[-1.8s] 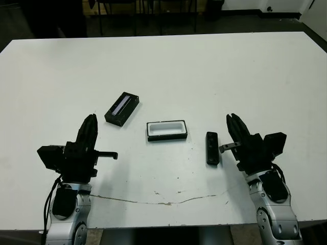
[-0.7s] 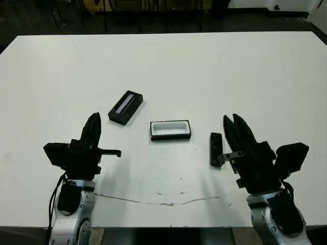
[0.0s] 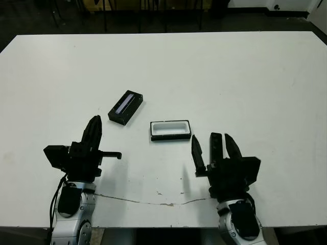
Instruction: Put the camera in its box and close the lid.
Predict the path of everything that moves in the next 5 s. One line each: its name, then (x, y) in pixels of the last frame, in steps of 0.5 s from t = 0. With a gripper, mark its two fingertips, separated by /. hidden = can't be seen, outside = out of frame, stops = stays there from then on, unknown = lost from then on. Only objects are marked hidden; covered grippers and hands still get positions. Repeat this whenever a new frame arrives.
left gripper: (96, 116)/(99, 115) (98, 118)/(101, 118) (100, 120)/(103, 120) (100, 121)/(103, 121) (101, 121)/(104, 121) (102, 122)/(105, 122) (105, 122)/(108, 122) (108, 122)/(111, 122) (110, 123)/(113, 123) stops
right gripper: (193, 135)/(225, 134) (198, 138)/(237, 140) (201, 139)/(243, 144) (200, 143)/(240, 147) (198, 145)/(239, 149) (199, 146)/(239, 149) (202, 148)/(237, 150) (205, 150)/(236, 151) (209, 152)/(232, 152) (214, 153)/(228, 152) (218, 153)/(232, 152)

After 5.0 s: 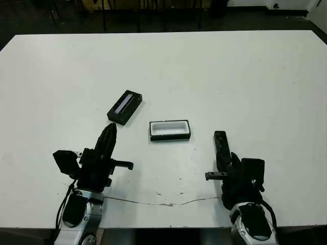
black camera: (222, 148) (221, 143) (218, 139) (214, 138) stops
right gripper: (218, 153)/(232, 152) (227, 145)/(237, 144) (241, 133)/(246, 132) (257, 115)/(264, 107) (235, 121)/(245, 100) (228, 131)/(239, 107) (222, 141)/(233, 114) (216, 150)/(227, 121) (216, 157)/(227, 129) (215, 157)/(227, 131) (216, 151)/(224, 135)

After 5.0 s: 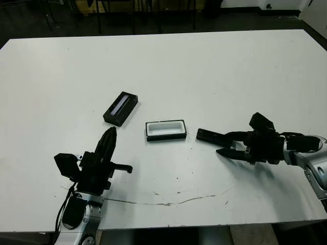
black camera: (215, 138) (213, 138) (217, 133) (196, 113) (179, 100) (179, 113) (178, 123) (175, 120) (171, 115) (170, 113) (175, 115)
right gripper: (216, 151)/(224, 135) (218, 147)/(223, 136) (222, 143)/(228, 132) (204, 121)/(206, 109) (188, 106)/(187, 94) (189, 117)/(186, 105) (188, 127)/(185, 114) (185, 125)/(182, 112) (182, 119)/(179, 107) (182, 116)/(179, 103) (187, 116)/(182, 104)

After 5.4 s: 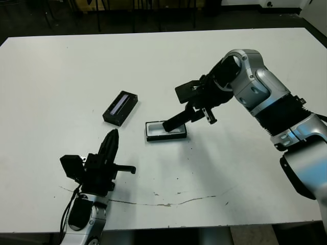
black camera: (178, 120) (175, 122) (172, 124) (168, 125) (165, 126) stops
left gripper: (114, 129)/(117, 129) (114, 129)/(118, 129) (115, 129)/(118, 129) (115, 130)/(118, 130) (115, 130)/(118, 130) (115, 131)/(118, 131) (115, 131)/(118, 131) (115, 131)/(118, 131) (115, 131)/(118, 131) (74, 101)/(79, 102) (69, 67)/(82, 72)
right gripper: (191, 121)/(185, 109) (188, 123)/(182, 111) (184, 125)/(179, 113) (180, 127)/(175, 115) (177, 131)/(172, 118) (175, 133)/(171, 119) (177, 130)/(172, 111) (181, 120)/(175, 92) (186, 111)/(178, 72) (205, 88)/(227, 59) (221, 100)/(236, 89)

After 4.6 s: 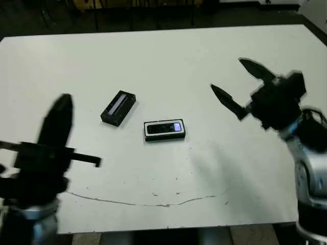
black box lid with silver stripe: (118, 109) (121, 109) (122, 109) (122, 109) (122, 109) (124, 109) (126, 109) (128, 108) (133, 103) (139, 99) (146, 102)
left gripper: (64, 94)/(69, 94) (70, 60)/(86, 66) (92, 75)/(118, 87) (103, 90)/(129, 105) (108, 104)/(133, 114) (111, 107)/(133, 117) (113, 108)/(133, 118) (115, 109)/(133, 119) (119, 106)/(138, 115) (124, 102)/(142, 113) (131, 99)/(143, 117)
right gripper: (211, 85)/(239, 59) (224, 104)/(235, 96) (228, 110)/(233, 107) (227, 111)/(232, 108) (227, 114)/(232, 111) (229, 115)/(233, 113) (230, 116)/(235, 114) (231, 117)/(236, 115) (233, 119)/(237, 117) (233, 121)/(238, 119) (230, 120)/(234, 118)

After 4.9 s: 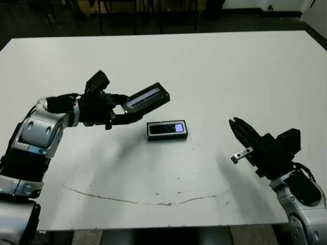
black box lid with silver stripe: (146, 101) (147, 107) (150, 114) (154, 119) (158, 124) (164, 124) (167, 125) (167, 126) (170, 129) (169, 129) (167, 129)
left gripper: (131, 97)/(143, 116) (133, 104)/(144, 122) (136, 110)/(146, 127) (140, 114)/(149, 131) (144, 117)/(151, 135) (151, 118)/(157, 137) (154, 121)/(159, 141) (155, 121)/(159, 142) (158, 121)/(161, 142) (158, 121)/(159, 143) (153, 119)/(152, 146)
right gripper: (229, 120)/(234, 117) (230, 121)/(235, 118) (231, 121)/(235, 119) (233, 121)/(237, 119) (235, 121)/(239, 119) (235, 120)/(240, 118) (236, 120)/(241, 117) (235, 120)/(240, 118) (234, 121)/(238, 119) stops

